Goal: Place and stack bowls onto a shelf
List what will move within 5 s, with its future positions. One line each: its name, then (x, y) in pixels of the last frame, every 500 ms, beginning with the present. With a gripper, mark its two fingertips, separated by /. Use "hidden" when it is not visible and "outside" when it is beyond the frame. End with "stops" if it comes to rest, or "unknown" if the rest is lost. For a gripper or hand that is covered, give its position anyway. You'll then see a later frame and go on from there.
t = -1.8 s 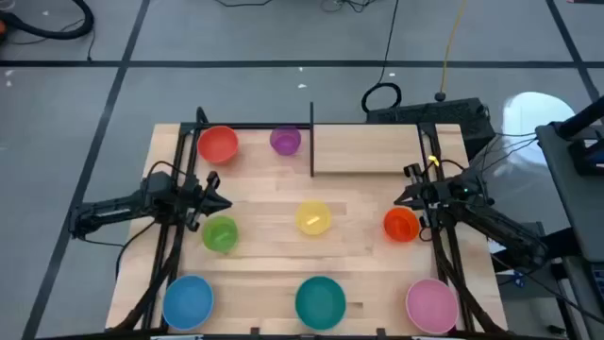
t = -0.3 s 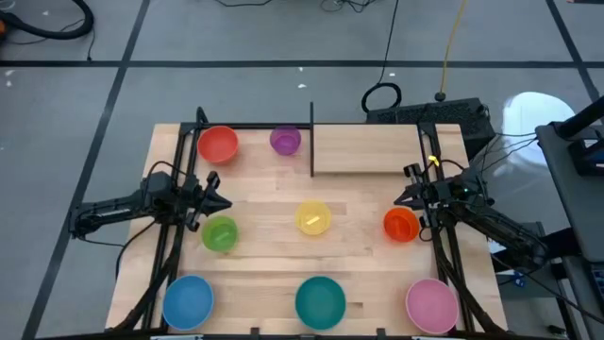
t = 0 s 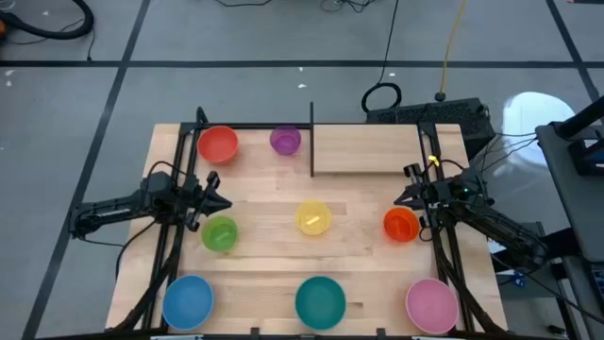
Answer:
robot's right gripper: (394, 203)/(394, 203) (395, 203)/(395, 203) (400, 198)/(400, 198) (398, 172)/(398, 172) (402, 177)/(402, 177) (397, 182)/(397, 181) (391, 196)/(392, 191) (390, 208)/(390, 202) (394, 212)/(394, 206) stops

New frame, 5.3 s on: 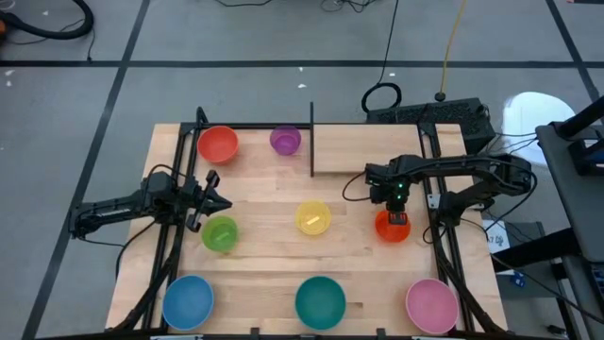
orange bowl: (393, 226) (380, 201) (379, 155) (400, 147) (396, 145) (398, 145) (395, 144) stops
robot's left gripper: (232, 206)/(231, 208) (232, 206)/(231, 208) (232, 206)/(231, 208) (232, 206)/(231, 208) (232, 206)/(231, 208) (232, 206)/(231, 208) (230, 204)/(229, 206) (224, 201)/(223, 202) (220, 192)/(220, 192) (229, 190)/(229, 191) (240, 212)/(242, 215)
robot's right gripper: (392, 211)/(392, 211) (381, 183)/(381, 183) (390, 143)/(390, 143) (411, 140)/(411, 140) (409, 137)/(409, 137) (408, 138)/(410, 137) (394, 138)/(399, 134) (376, 130)/(379, 127) (389, 124)/(391, 120) (405, 140)/(405, 134) (410, 146)/(409, 139)

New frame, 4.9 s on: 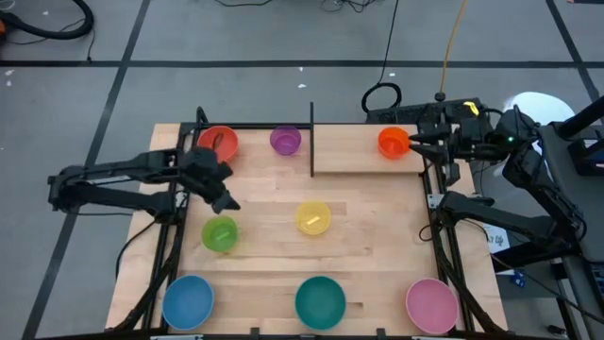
green bowl: (220, 233) (220, 234) (219, 234) (220, 235) (227, 236) (245, 236) (281, 186) (290, 123) (293, 98) stops
robot's left gripper: (239, 208)/(240, 210) (237, 220)/(236, 227) (231, 216)/(231, 224) (231, 216)/(230, 224) (234, 223)/(234, 226) (244, 220)/(244, 220) (272, 166)/(272, 166) (275, 109)/(275, 109) (277, 89)/(277, 89) (277, 89)/(277, 89) (281, 92)/(281, 92)
robot's right gripper: (409, 145)/(409, 139) (410, 147)/(409, 141) (410, 147)/(409, 141) (410, 147)/(409, 141) (410, 147)/(409, 141) (410, 147)/(409, 141) (398, 146)/(397, 139) (368, 136)/(368, 130) (336, 115)/(338, 109) (316, 109)/(319, 104) (316, 102)/(320, 98)

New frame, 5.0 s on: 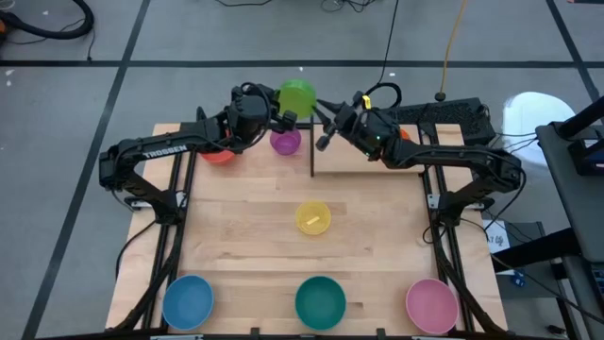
green bowl: (296, 99) (300, 103) (308, 106) (320, 110) (346, 114) (390, 125) (400, 137) (397, 139) stops
robot's left gripper: (281, 92)/(281, 92) (286, 101)/(286, 101) (287, 104)/(289, 105) (295, 109)/(302, 115) (290, 110)/(298, 119) (284, 112)/(292, 121) (283, 112)/(291, 121) (281, 117)/(289, 126) (279, 121)/(286, 130) stops
robot's right gripper: (316, 102)/(320, 98) (321, 94)/(325, 90) (324, 92)/(324, 91) (326, 93)/(326, 93) (363, 96)/(363, 96) (406, 117)/(406, 117) (413, 126)/(413, 126) (407, 126)/(407, 126) (404, 130)/(404, 130) (400, 128)/(405, 125) (397, 122)/(401, 119)

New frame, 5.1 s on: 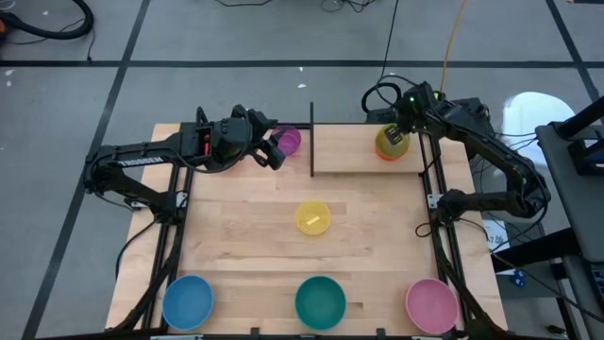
yellow bowl: (313, 217) (313, 217) (313, 217) (313, 217) (313, 217) (313, 217) (315, 214) (326, 204) (340, 151) (342, 120) (344, 122)
robot's left gripper: (279, 121)/(286, 130) (279, 121)/(286, 130) (277, 123)/(285, 132) (285, 162)/(290, 171) (302, 214)/(300, 225) (308, 229)/(304, 238) (309, 224)/(308, 227) (323, 219)/(323, 220) (347, 167)/(347, 168) (343, 135)/(343, 135) (344, 141)/(344, 141)
robot's right gripper: (398, 120)/(399, 119) (399, 129)/(399, 129) (393, 118)/(393, 118) (404, 122)/(404, 122) (407, 128)/(407, 128) (408, 131)/(408, 131) (408, 131)/(408, 131) (408, 131)/(408, 131) (415, 136)/(415, 136) (404, 116)/(404, 116) (372, 114)/(374, 109)

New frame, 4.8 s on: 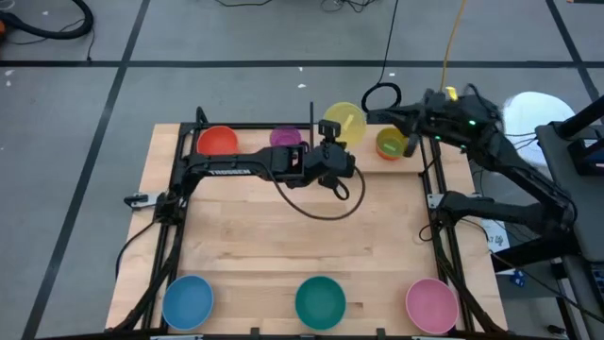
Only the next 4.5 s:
yellow bowl: (344, 124) (344, 121) (341, 123) (341, 127) (347, 124) (371, 125) (388, 129) (389, 134) (389, 134) (390, 139)
robot's left gripper: (345, 142)/(345, 142) (344, 139)/(344, 139) (343, 143)/(343, 143) (344, 147)/(344, 148) (349, 133)/(349, 138) (329, 107)/(330, 111) (302, 84)/(305, 88) (266, 66)/(271, 70) (264, 69)/(269, 73) (266, 73)/(270, 77)
robot's right gripper: (384, 113)/(385, 110) (361, 118)/(364, 110) (353, 111)/(358, 105) (354, 108)/(354, 107) (357, 105)/(357, 105) (383, 105)/(383, 105) (402, 115)/(402, 115) (401, 122)/(401, 122) (401, 122)/(401, 122) (402, 127)/(402, 127)

